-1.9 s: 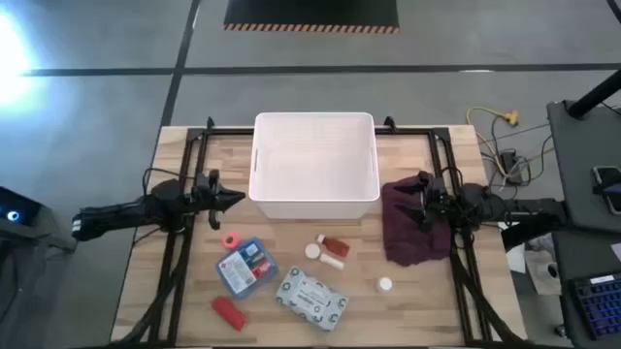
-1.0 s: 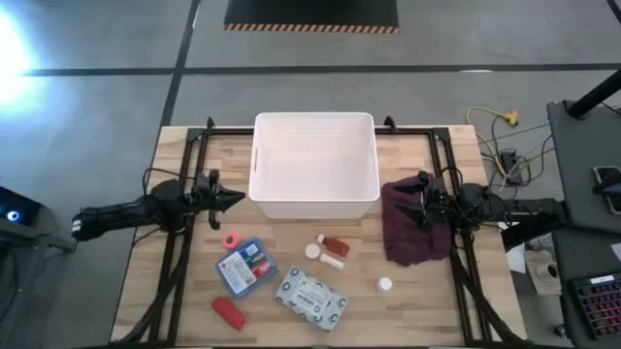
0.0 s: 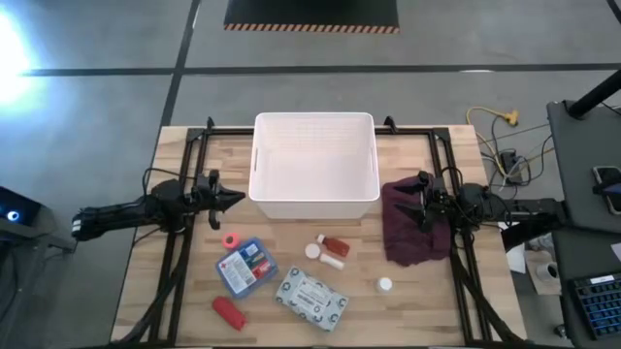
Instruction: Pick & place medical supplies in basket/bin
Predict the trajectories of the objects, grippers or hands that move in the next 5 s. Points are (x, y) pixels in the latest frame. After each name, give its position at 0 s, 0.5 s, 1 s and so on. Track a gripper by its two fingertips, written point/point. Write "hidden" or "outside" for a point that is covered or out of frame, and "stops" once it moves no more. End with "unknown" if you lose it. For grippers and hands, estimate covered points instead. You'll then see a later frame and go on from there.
pink tape roll: (231, 240) (231, 240) (231, 240) (231, 240) (231, 240) (231, 240) (231, 240) (231, 240) (231, 241) (235, 241) (247, 182)
robot's left gripper: (246, 196)/(246, 196) (246, 196)/(246, 196) (246, 196)/(246, 196) (245, 193)/(245, 193) (243, 191)/(243, 191) (222, 220)/(222, 220) (229, 223)/(232, 230) (222, 227)/(227, 233) (225, 233)/(230, 239) (234, 241)/(235, 241) (240, 173)/(240, 174)
robot's right gripper: (394, 204)/(393, 188) (394, 204)/(393, 188) (397, 196)/(394, 187) (430, 179)/(416, 170) (432, 160)/(421, 155) (406, 167)/(403, 167) (400, 174)/(398, 174) stops

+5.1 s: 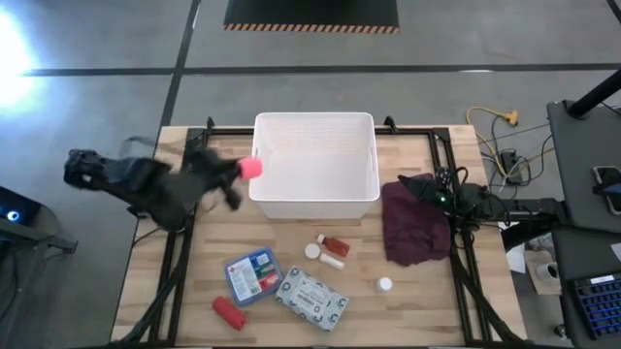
pink tape roll: (249, 168) (300, 167) (303, 153) stops
white pill bottle: (384, 285) (384, 285) (384, 285) (384, 285) (384, 285) (384, 285) (384, 279) (387, 268) (390, 222) (371, 168) (341, 176)
robot's left gripper: (248, 160)/(249, 161) (271, 141)/(280, 150) (255, 175)/(261, 188) (257, 190)/(263, 203) (256, 192)/(262, 205) (256, 191)/(262, 203) (256, 191)/(262, 202) (256, 191)/(262, 202) (259, 194)/(265, 206) (257, 190)/(263, 203) (247, 215)/(251, 229)
robot's right gripper: (398, 177)/(398, 176) (395, 189)/(393, 188) (402, 221)/(403, 217) (405, 269)/(406, 256) (399, 293)/(402, 275) (386, 295)/(390, 272) (379, 289)/(385, 270) (375, 274)/(379, 266) (388, 221)/(393, 215) (354, 170)/(362, 161) (341, 164)/(349, 145)

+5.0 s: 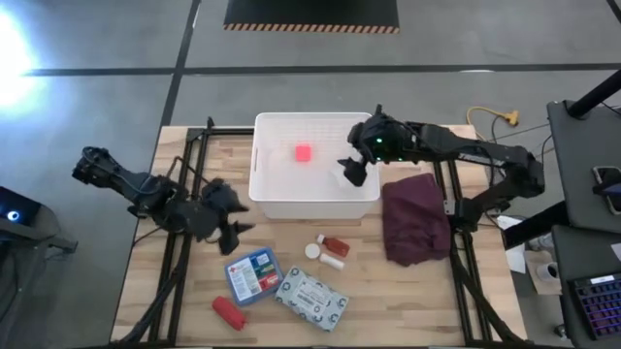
white pill bottle: (342, 176) (337, 163) stops
red bandage roll: (229, 313) (229, 313) (229, 313) (228, 315) (225, 308) (224, 281) (279, 166) (287, 170) (288, 175) stops
robot's left gripper: (249, 211)/(254, 225) (219, 281)/(217, 296) (227, 302)/(224, 318) (228, 305)/(224, 320) (226, 304)/(224, 311) (217, 279)/(217, 284) (270, 160)/(273, 165) (278, 140)/(287, 155) (262, 192)/(267, 210) (243, 226)/(250, 242) (229, 229)/(236, 244)
robot's right gripper: (339, 163)/(348, 145) (360, 184)/(366, 162) (361, 188)/(367, 166) (361, 188)/(368, 167) (365, 188)/(371, 168) (379, 170)/(388, 150) (383, 166)/(394, 148) (384, 176)/(395, 158) (381, 218)/(385, 199) (364, 261)/(366, 245) (342, 260)/(348, 245)

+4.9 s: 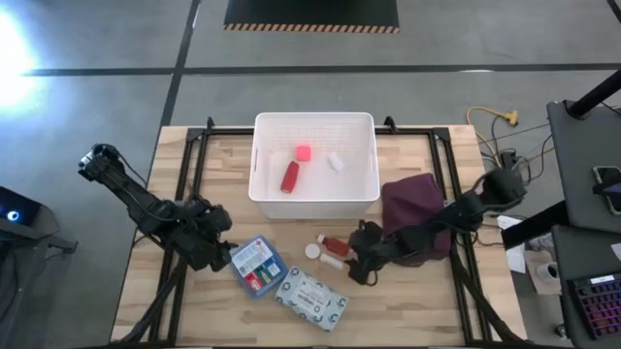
red bottle with white cap: (334, 245) (332, 244) (333, 244) (344, 177) (333, 179) (322, 194) stops
robot's left gripper: (231, 230)/(237, 245) (221, 221)/(227, 236) (221, 222)/(227, 236) (226, 221)/(233, 235) (228, 233)/(237, 246) (241, 244)/(248, 256) (246, 242)/(251, 257) (273, 239)/(274, 250) (306, 247)/(308, 260) (310, 241)/(313, 260) (310, 238)/(313, 256)
robot's right gripper: (344, 261)/(350, 246) (334, 254)/(343, 241) (336, 254)/(340, 248) (352, 185)/(358, 178) (328, 166)/(339, 150) (366, 234)/(369, 210) (340, 267)/(344, 245) (365, 260)/(374, 241) (386, 252)/(395, 234) stops

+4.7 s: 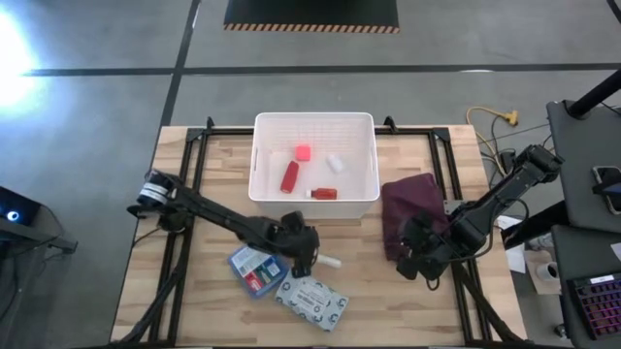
orange pill bottle with white cap: (310, 250) (313, 247) (316, 243) (311, 204) (304, 156) (317, 182) (318, 181) (318, 179) (317, 179) (322, 171) (326, 163)
white gauze roll: (329, 261) (329, 261) (329, 261) (329, 261) (329, 261) (329, 261) (329, 261) (319, 251) (316, 187) (309, 175) (303, 179)
robot's left gripper: (311, 236)/(314, 254) (313, 239)/(316, 255) (315, 239)/(317, 247) (325, 226)/(327, 235) (297, 151)/(304, 162) (266, 169)/(276, 188) (237, 198)/(245, 218) (226, 193)/(234, 212) (218, 214)/(228, 230) (217, 250)/(228, 262) (218, 269)/(230, 275)
robot's right gripper: (388, 253)/(395, 233) (388, 252)/(396, 233) (388, 251)/(396, 233) (388, 250)/(397, 233) (381, 257)/(387, 237) (351, 280)/(355, 259) (328, 270)/(336, 252) (325, 265)/(325, 264) (320, 171)/(325, 163) (317, 218)/(322, 194) (292, 264)/(307, 256)

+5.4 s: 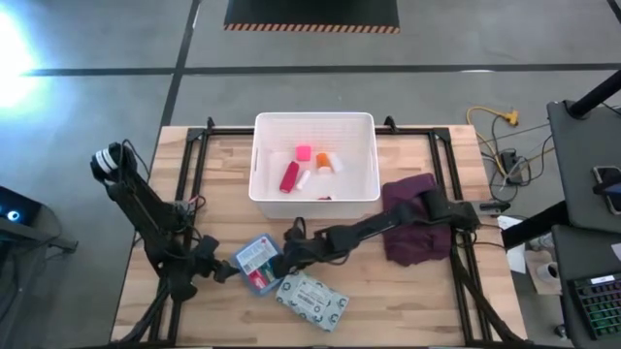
white gauze roll: (303, 179) (303, 179) (303, 179) (303, 179) (303, 179) (303, 179) (303, 179) hidden (292, 170) stops
blue first aid kit: (261, 264) (263, 263) (264, 268) (265, 264) (274, 242) (289, 209) (304, 176) (311, 180) (324, 184) stops
robot's left gripper: (227, 267)/(237, 272) (243, 258)/(248, 260) (247, 262)/(252, 266) (246, 264)/(252, 268) (247, 259)/(252, 264) (234, 259)/(238, 270) (236, 261)/(240, 274) (237, 258)/(242, 271) (249, 266)/(252, 277) (254, 280)/(254, 282) (280, 291)/(280, 291)
robot's right gripper: (272, 267)/(287, 261) (273, 275)/(287, 267) (273, 274)/(283, 259) (259, 267)/(265, 248) (262, 270)/(266, 257) (266, 258)/(269, 249) (307, 153)/(315, 148) (310, 165)/(323, 152) (359, 265)/(368, 251) (357, 316)/(360, 312) (344, 328)/(344, 328)

